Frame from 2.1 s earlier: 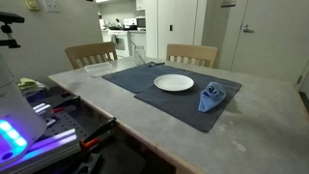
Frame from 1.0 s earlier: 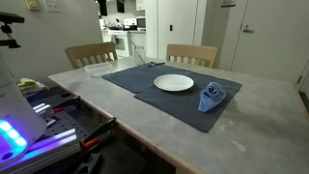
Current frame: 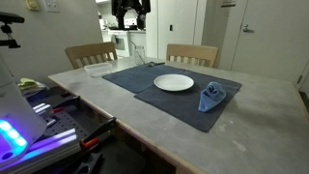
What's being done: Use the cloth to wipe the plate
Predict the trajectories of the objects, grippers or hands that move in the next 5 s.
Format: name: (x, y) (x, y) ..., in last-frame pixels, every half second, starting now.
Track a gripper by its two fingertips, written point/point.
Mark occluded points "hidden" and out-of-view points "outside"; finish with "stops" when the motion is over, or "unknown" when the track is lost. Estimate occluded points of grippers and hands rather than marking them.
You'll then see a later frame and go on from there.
blue cloth: (211, 97) (211, 97) (211, 97) (211, 97) (211, 97) (211, 97) (211, 97) (211, 97) (210, 96) (209, 95) (207, 89)
gripper: (142, 28)/(123, 30) (169, 38)/(150, 39) (207, 42)/(185, 44) (236, 65)/(211, 63) (233, 84)/(209, 77) (227, 89)/(205, 81) (229, 92)/(207, 84) (225, 97)/(205, 88) (221, 97)/(206, 91) (213, 91)/(209, 89) (209, 81)/(207, 81)

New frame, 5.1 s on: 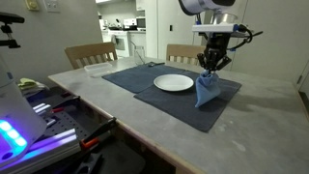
blue cloth: (207, 88) (196, 70) (179, 58) (174, 60) (170, 71) (169, 77) (169, 82) (174, 83) (172, 84) (165, 85) (161, 82)
gripper: (208, 78)/(207, 78) (203, 58)/(202, 57) (188, 47)/(187, 47) (183, 48)/(182, 47) (177, 62)/(176, 62) (175, 75)/(174, 74) (176, 82)/(175, 81) (186, 81)/(184, 81) (184, 85)/(183, 85) (177, 86)/(176, 85) (164, 82)/(163, 81)

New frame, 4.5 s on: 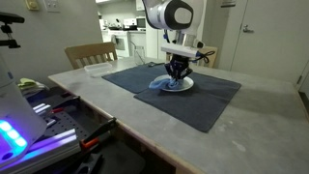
blue cloth: (165, 85) (161, 81) (158, 78) (174, 81) (182, 83) (177, 82) (166, 79) (162, 79) (168, 80) (171, 81) (172, 81)
white plate: (174, 83) (174, 83) (174, 83) (175, 83) (182, 84) stops
gripper: (176, 85)/(175, 85) (163, 82)/(162, 81) (168, 79)/(167, 78) (188, 83)/(187, 83) (198, 85)/(197, 85) (191, 86)/(190, 86) (179, 84)/(178, 83) (173, 83)/(172, 83) (181, 85)/(180, 84) (193, 86)/(192, 85) (193, 87)/(192, 86)

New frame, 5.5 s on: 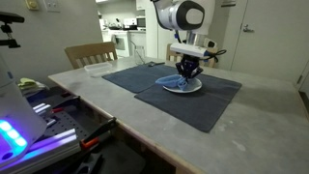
blue cloth: (172, 82) (167, 79) (167, 79) (174, 82) (176, 83) (171, 82) (165, 79) (167, 80) (172, 82) (188, 82) (221, 76)
gripper: (186, 85)/(185, 85) (179, 82)/(178, 82) (180, 83)/(179, 83) (189, 86)/(188, 86) (192, 87)/(191, 87) (185, 86)/(184, 85) (178, 83)/(177, 83) (179, 84)/(178, 83) (188, 86)/(187, 86) (195, 87)/(194, 86) (228, 67)/(226, 67)

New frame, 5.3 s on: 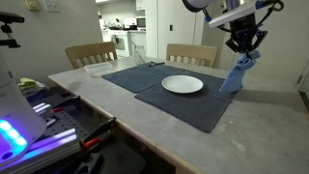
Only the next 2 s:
blue cloth: (238, 73) (239, 89) (238, 99) (234, 99) (232, 100)
gripper: (248, 61)/(246, 61) (253, 79)/(252, 79) (231, 96)/(229, 95) (217, 96)/(216, 96) (225, 82)/(215, 81)

